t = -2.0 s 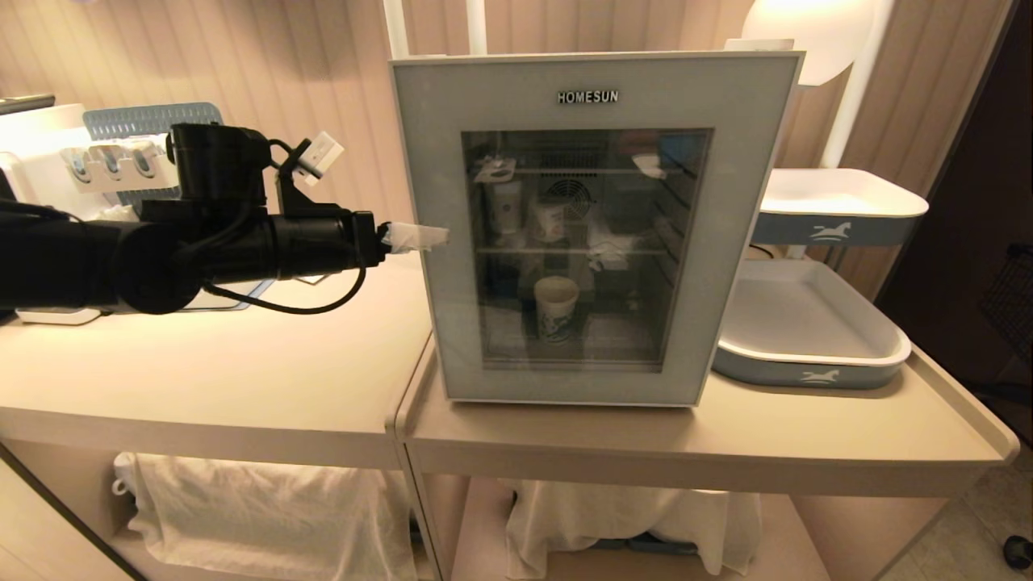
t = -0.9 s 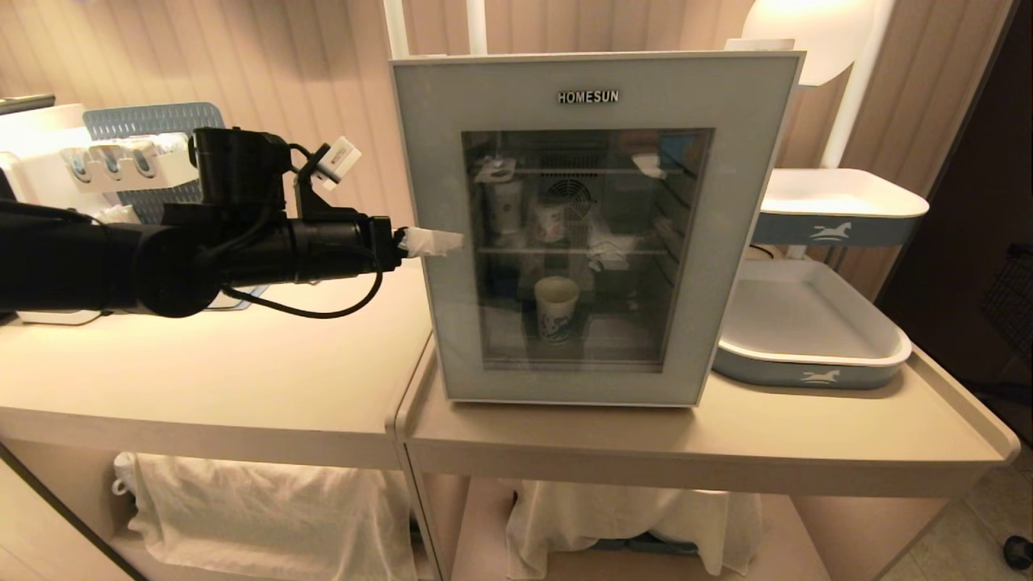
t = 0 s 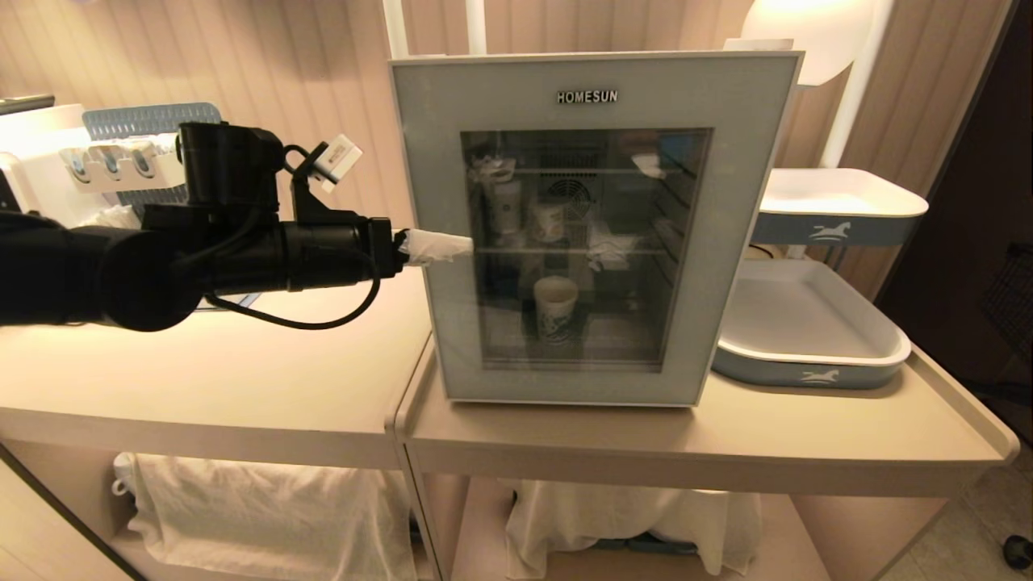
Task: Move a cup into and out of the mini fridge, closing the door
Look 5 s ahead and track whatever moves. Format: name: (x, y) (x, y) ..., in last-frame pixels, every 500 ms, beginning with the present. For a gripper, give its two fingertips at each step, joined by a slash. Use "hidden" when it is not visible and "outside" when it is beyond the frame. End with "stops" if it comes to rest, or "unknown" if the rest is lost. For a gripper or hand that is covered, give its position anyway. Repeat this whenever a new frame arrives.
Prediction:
robot's left gripper: (424, 246)/(467, 235) (411, 248)/(455, 239) (397, 243)/(441, 239) (390, 247)/(435, 253) (393, 249)/(438, 253) (415, 233)/(460, 235) (428, 228)/(474, 229) (431, 230)/(479, 228) (433, 233)/(482, 231) (430, 235)/(481, 231) (438, 238)/(491, 231)

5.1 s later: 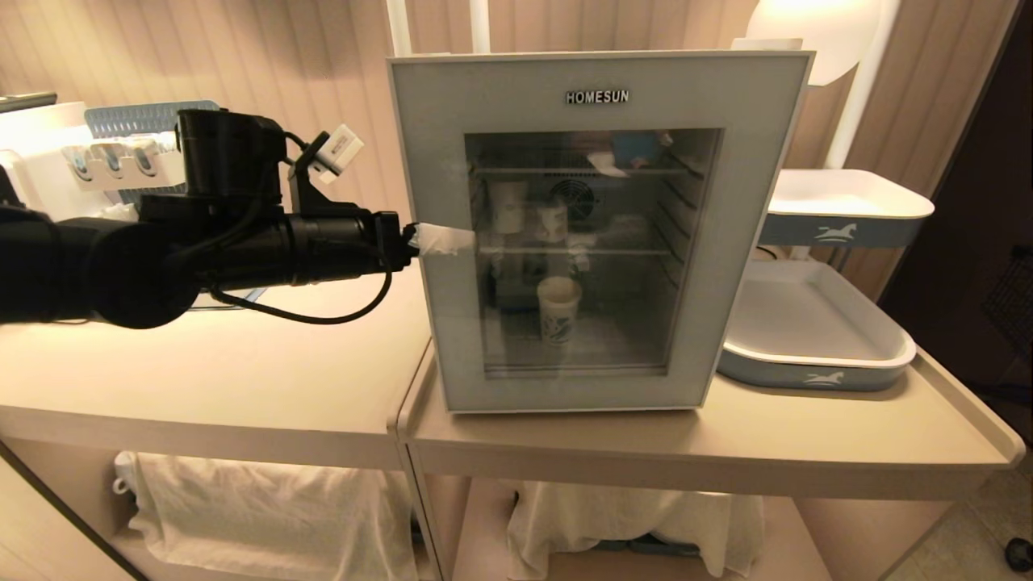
mini fridge glass door: (589, 232) (583, 237) (580, 241) (577, 245) (575, 249) (575, 249) (575, 249) (579, 252) (591, 271) (633, 296) (842, 318)
robot's left gripper: (439, 238)/(492, 231) (427, 247)/(481, 242) (397, 274)/(451, 274) (333, 326)/(378, 335) (308, 298)/(311, 299) (332, 243)/(334, 244) (384, 215)/(386, 216) (423, 222)/(426, 222) (462, 219)/(465, 219) (531, 201)/(535, 201) (522, 197)/(525, 196)

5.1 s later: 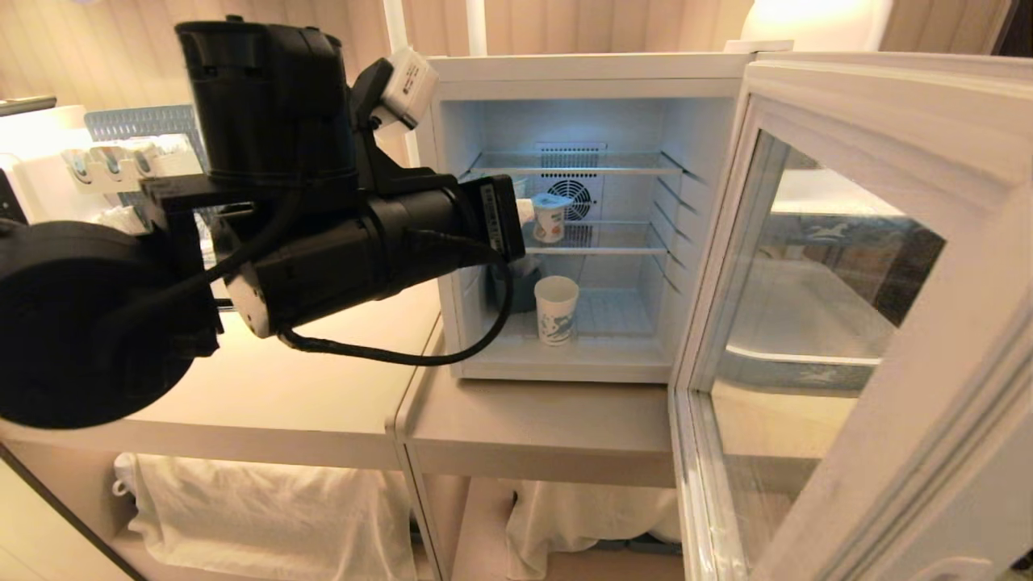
mini fridge glass door: (872, 320) (884, 320) (884, 320) (885, 320) (886, 320) (907, 316) (900, 313) stops
robot's left gripper: (521, 196)/(524, 195) (515, 207)/(518, 206) (584, 194)/(589, 193) (759, 184)/(765, 183) (860, 240)/(868, 240) (928, 275)/(937, 275) (848, 278)/(856, 279) (493, 255)/(497, 256) (227, 415)/(231, 416) outside outside

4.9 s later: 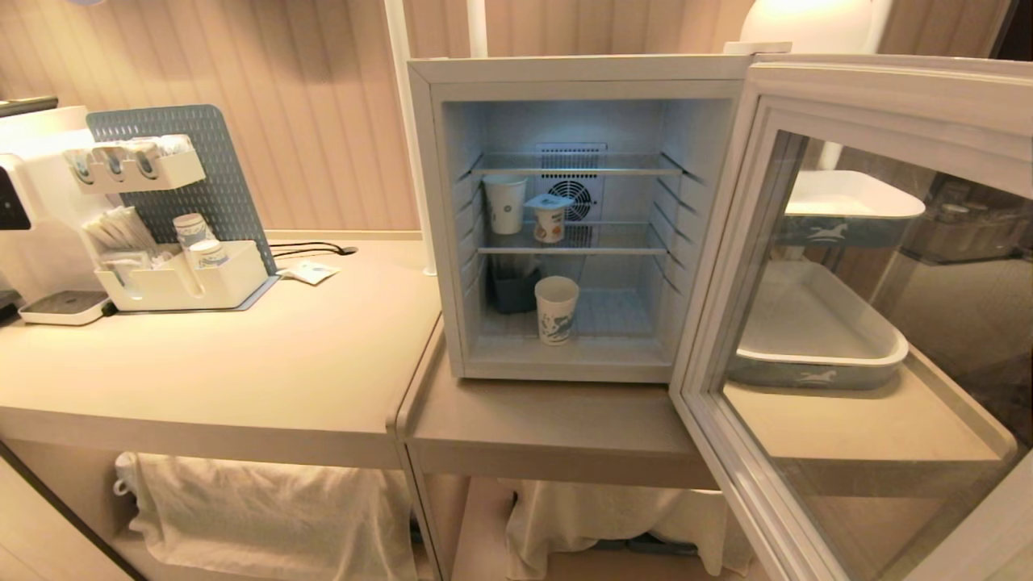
mini fridge glass door: (893, 313) (893, 313) (891, 311) (884, 305) (859, 290) (835, 274) (847, 271) (878, 269) (915, 264) (938, 260) (946, 260)
white paper cup with blue print: (557, 308) (557, 308) (557, 306) (556, 300) (553, 284) (549, 268) (564, 265) (600, 264) (648, 262) (682, 261) (696, 263)

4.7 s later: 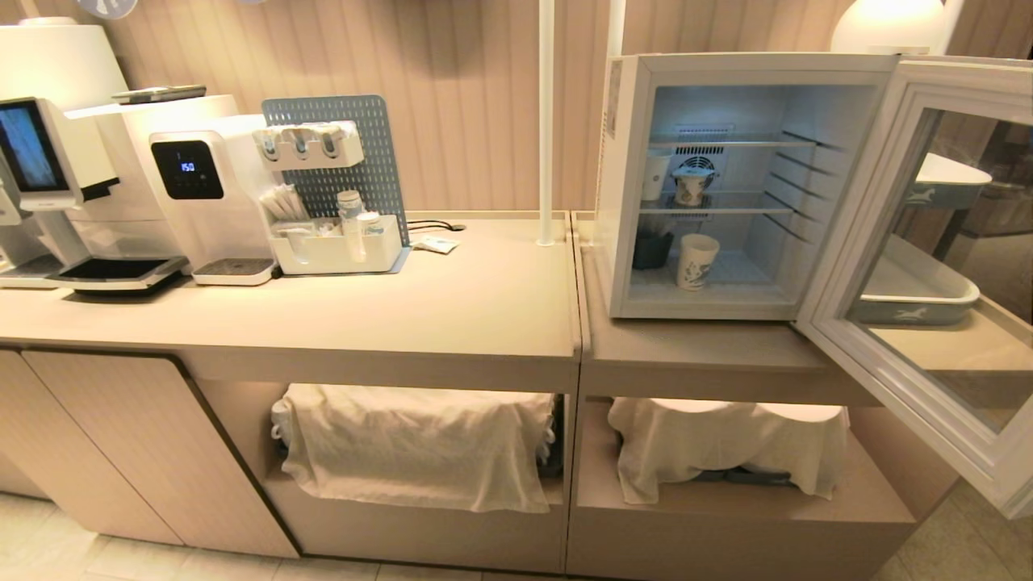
mini fridge glass door: (946, 258) (948, 263) (988, 294) (996, 317) (1001, 332) (1004, 342) stops
white paper cup with blue print: (696, 261) (700, 266) (759, 289) (783, 295) (795, 299) (804, 302) stops
robot's right gripper: outside outside outside outside outside outside outside outside (978, 290)/(981, 291) (953, 313)/(956, 313) (910, 321)/(913, 321)

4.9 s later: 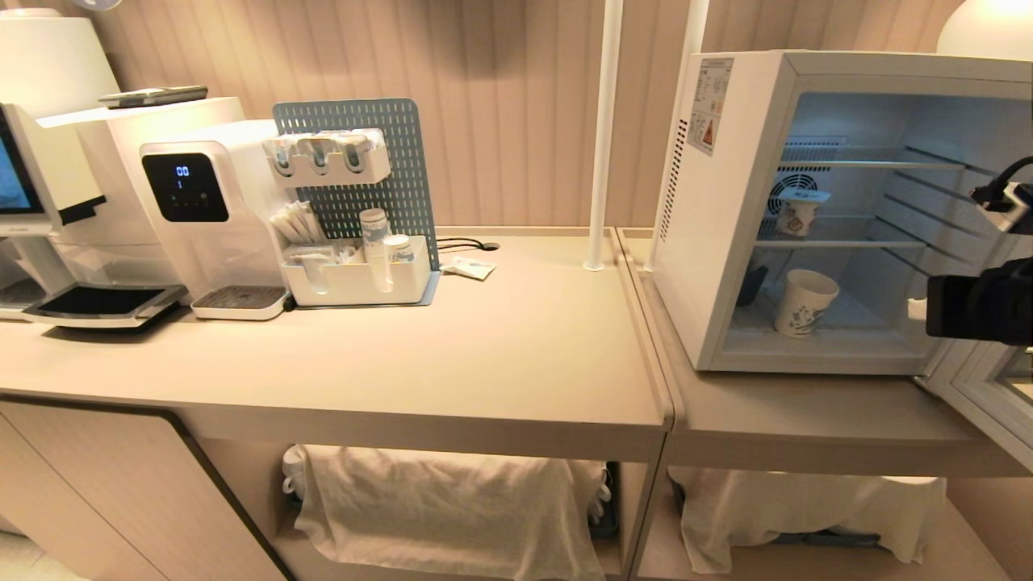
robot's right gripper: (916, 319)/(918, 319) (870, 327)/(873, 328) (833, 350)/(835, 350) (812, 343)/(820, 343) (786, 338)/(833, 337) (781, 315)/(843, 314) (777, 307)/(842, 307) (771, 305)/(836, 305) (781, 298)/(823, 298) (793, 297)/(818, 297) (809, 290)/(835, 289)

